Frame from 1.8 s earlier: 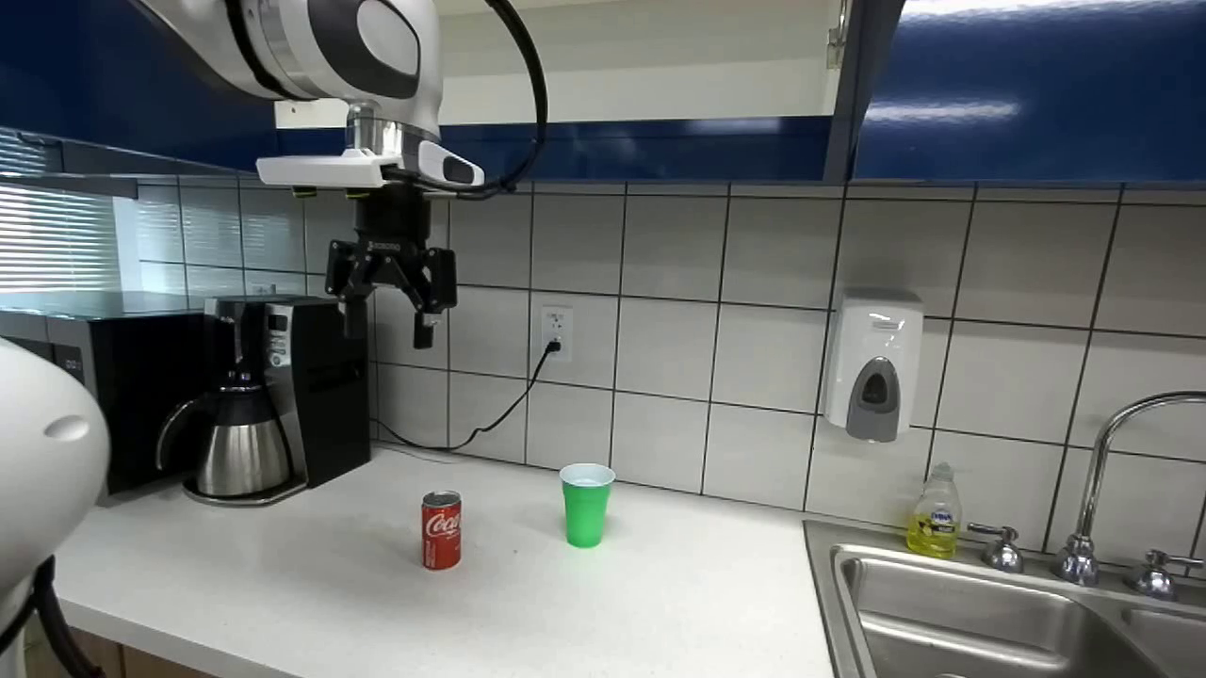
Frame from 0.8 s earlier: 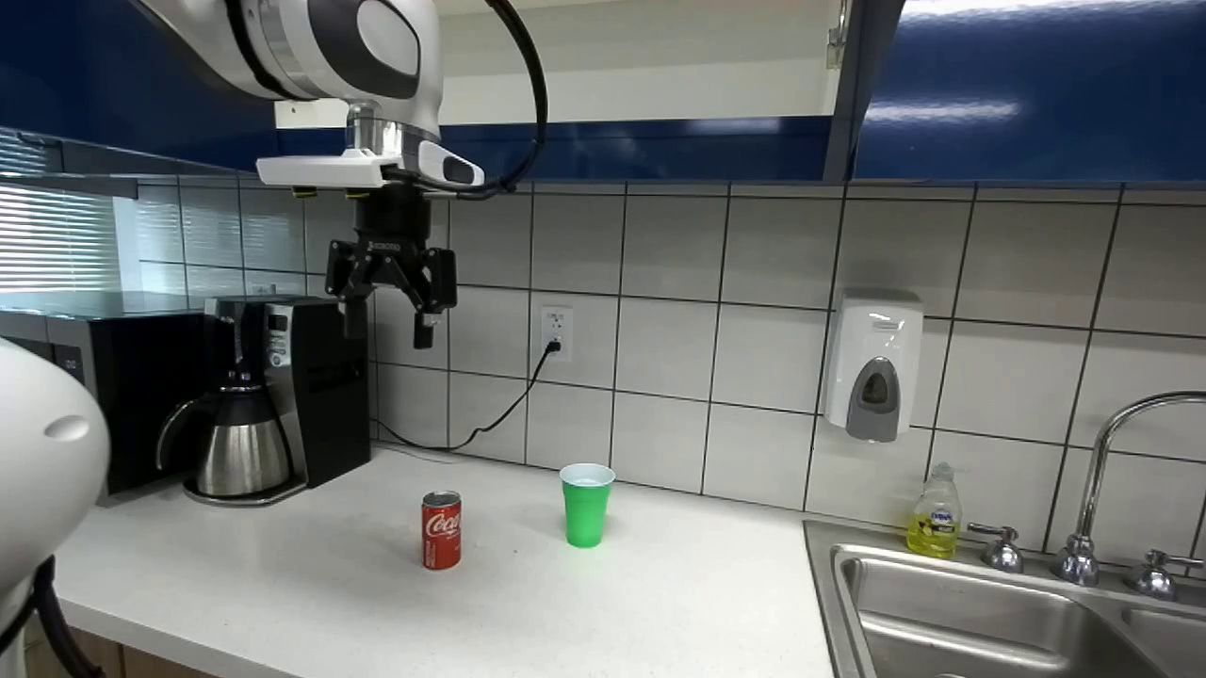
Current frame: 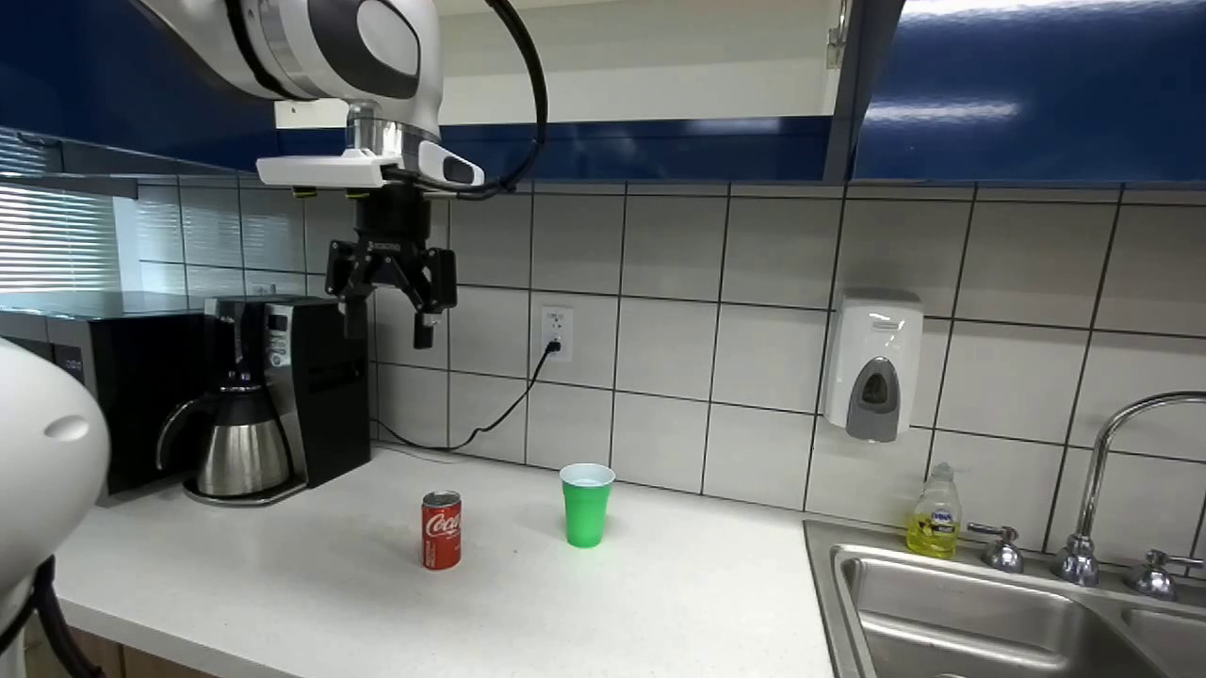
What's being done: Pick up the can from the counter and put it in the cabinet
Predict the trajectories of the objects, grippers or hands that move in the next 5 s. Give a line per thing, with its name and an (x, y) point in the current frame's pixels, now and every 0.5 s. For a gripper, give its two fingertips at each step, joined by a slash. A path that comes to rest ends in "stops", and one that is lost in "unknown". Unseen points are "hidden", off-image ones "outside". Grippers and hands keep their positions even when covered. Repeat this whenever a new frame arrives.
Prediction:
gripper: (425, 348)/(358, 339) (425, 348)/(358, 339) (425, 348)/(358, 340) (422, 365)/(355, 357) (426, 404)/(360, 397) (440, 445)/(375, 440) (445, 481)/(384, 477) (452, 514)/(393, 510) (455, 529)/(400, 524) (472, 520)/(419, 519) (468, 524)/(416, 523)

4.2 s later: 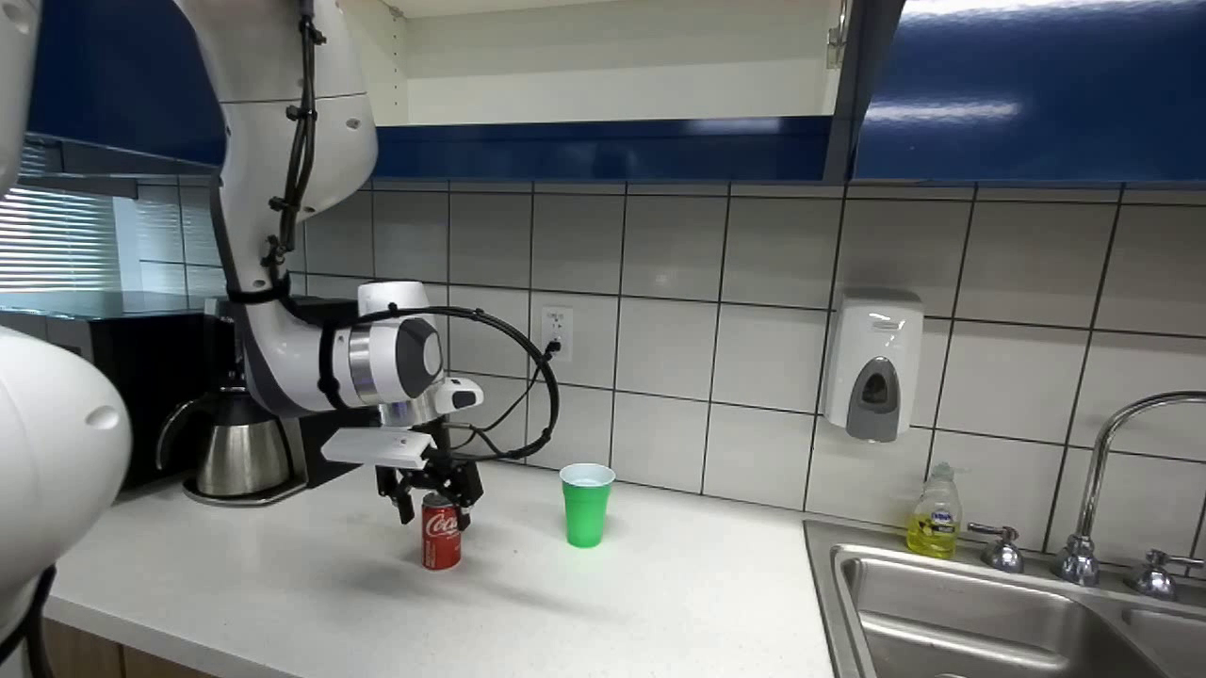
red Coca-Cola can: (441, 531) (442, 531) (444, 531) (448, 530) (450, 529) (449, 520) (441, 498) (430, 471) (414, 436) (399, 402) (380, 363)
gripper: (463, 525)/(409, 522) (471, 522)/(419, 521) (471, 521)/(420, 519) (470, 519)/(435, 518) (471, 518)/(437, 517) (469, 511)/(436, 510) (468, 490)/(435, 489) (454, 463)/(421, 462) (438, 430)/(404, 429) (424, 392)/(389, 391) (405, 354)/(369, 354)

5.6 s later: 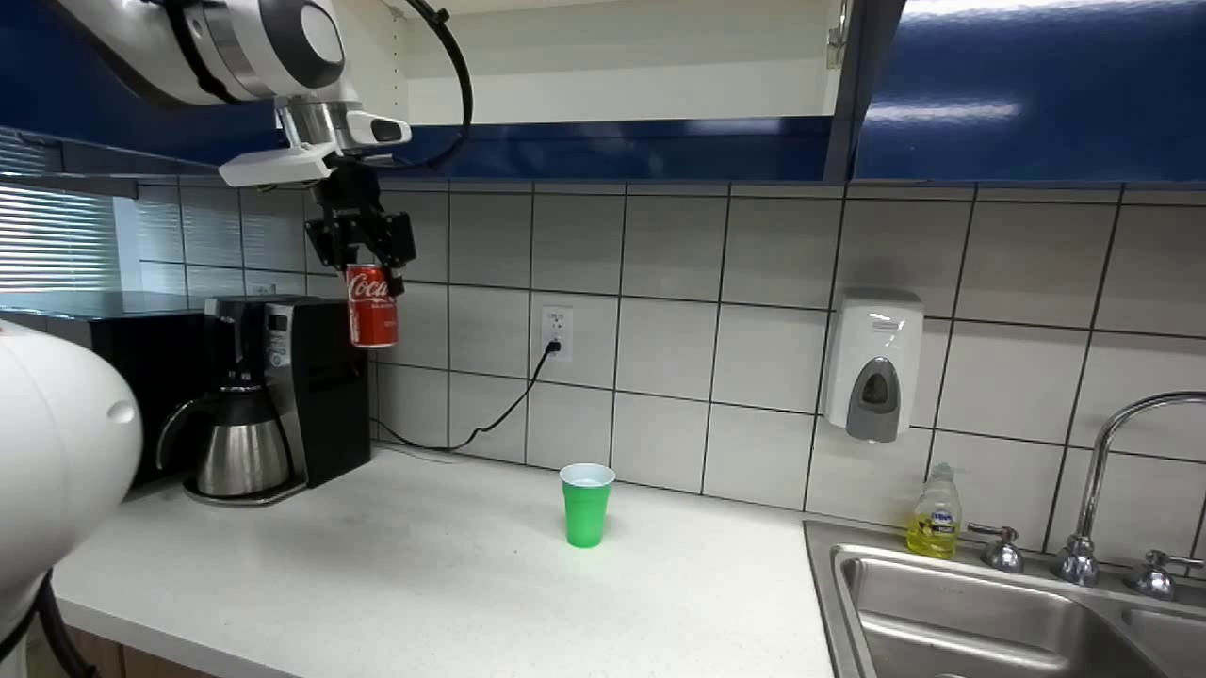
red Coca-Cola can: (371, 307) (367, 269) (354, 234) (351, 192) (354, 159) (356, 129) (356, 106) (355, 84) (357, 66) (362, 52) (374, 47)
gripper: (399, 295)/(362, 297) (393, 259)/(356, 261) (382, 224)/(345, 228) (379, 182)/(341, 185) (380, 148)/(342, 152) (383, 118)/(346, 122) (383, 95)/(346, 100) (381, 74)/(344, 79) (386, 56)/(349, 61) (386, 42)/(350, 46) (395, 36)/(359, 39)

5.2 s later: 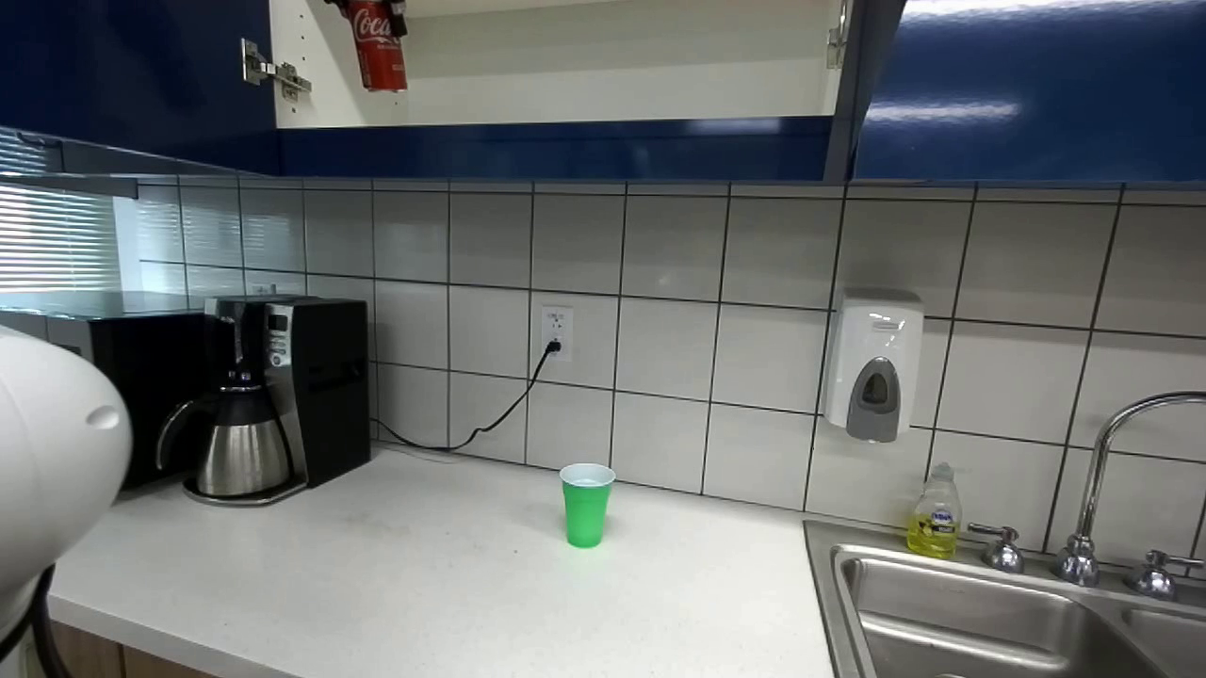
red Coca-Cola can: (379, 45) (399, 59) (414, 77) (422, 89) stops
gripper: (403, 36)/(368, 40) (423, 50)/(390, 53) (437, 72)/(406, 74) (444, 80)/(414, 82) (446, 80)/(416, 83) (448, 81)/(419, 84) (449, 81)/(421, 85) (453, 85)/(421, 90) (460, 92)/(420, 99) (458, 88)/(417, 95) (453, 77)/(412, 84)

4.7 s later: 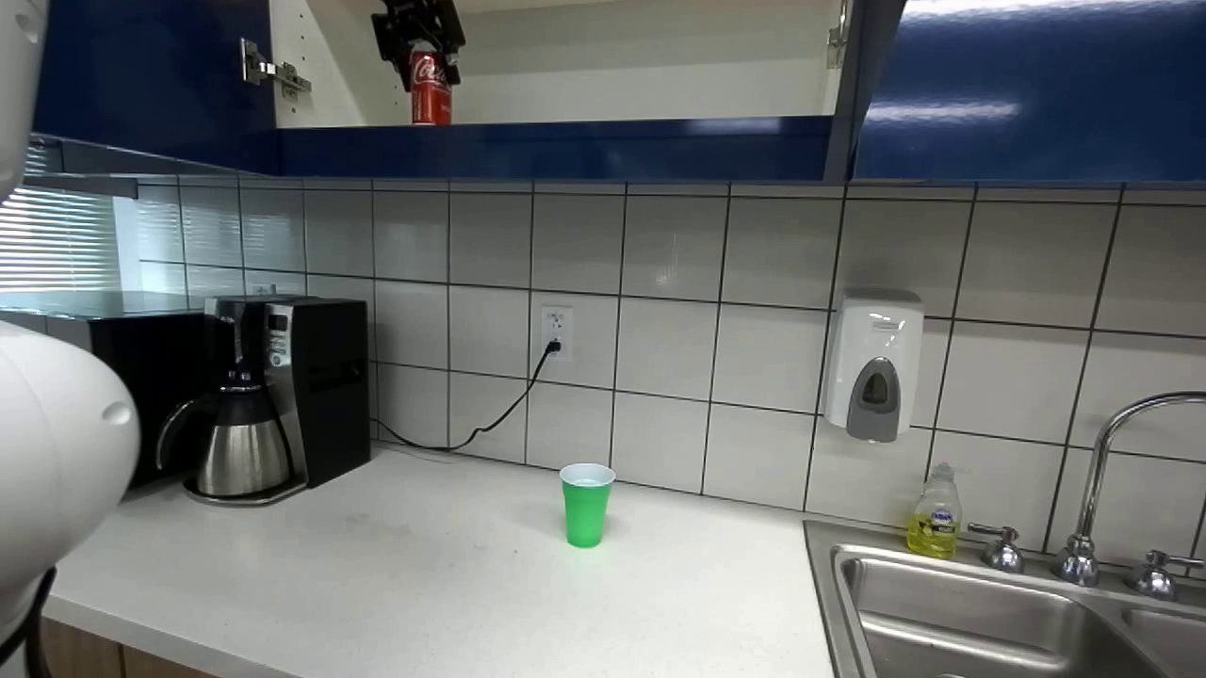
gripper: (455, 84)/(414, 91) (452, 73)/(411, 80) (448, 59)/(406, 67) (436, 38)/(392, 47) (407, 36)/(359, 44) (389, 50)/(338, 59) (377, 96)/(323, 104) (380, 149)/(324, 153) (389, 202)/(333, 205) (390, 231)/(333, 234) (390, 238)/(333, 240)

